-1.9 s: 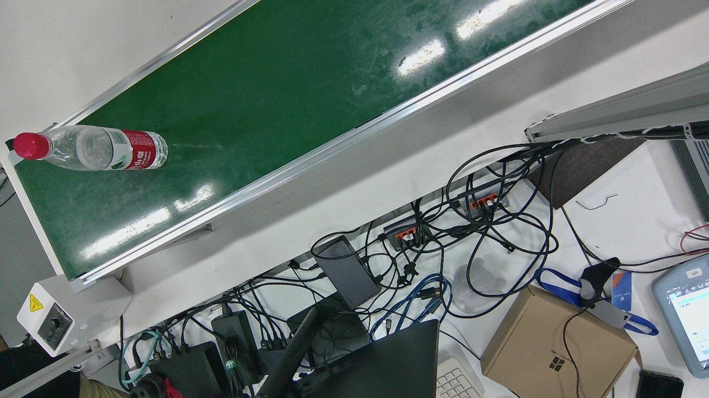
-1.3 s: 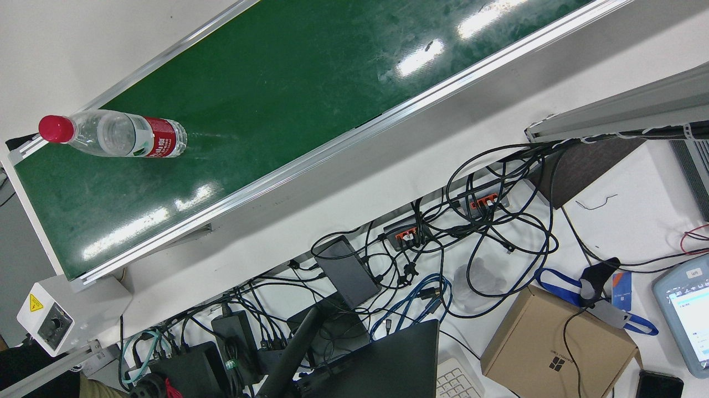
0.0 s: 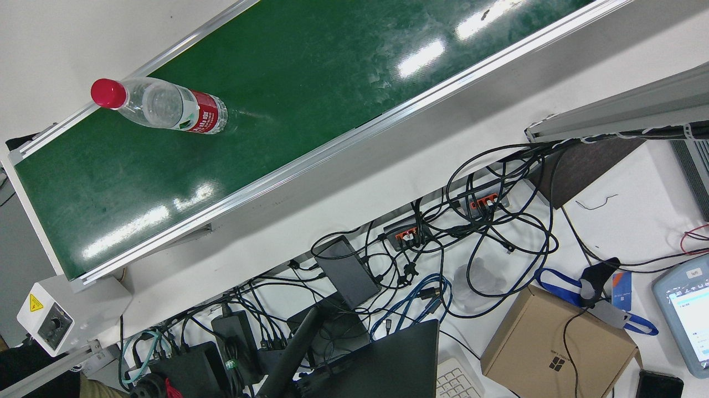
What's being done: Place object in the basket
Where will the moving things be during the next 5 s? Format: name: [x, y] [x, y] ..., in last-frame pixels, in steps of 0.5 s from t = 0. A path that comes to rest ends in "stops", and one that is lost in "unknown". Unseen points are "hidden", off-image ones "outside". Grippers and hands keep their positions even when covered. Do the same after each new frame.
clear plastic water bottle with red cap and label: [164, 106] [184, 94] [204, 81] [223, 69] [245, 56] [267, 43] [289, 31] [315, 26] [341, 20] [366, 15] [388, 10]

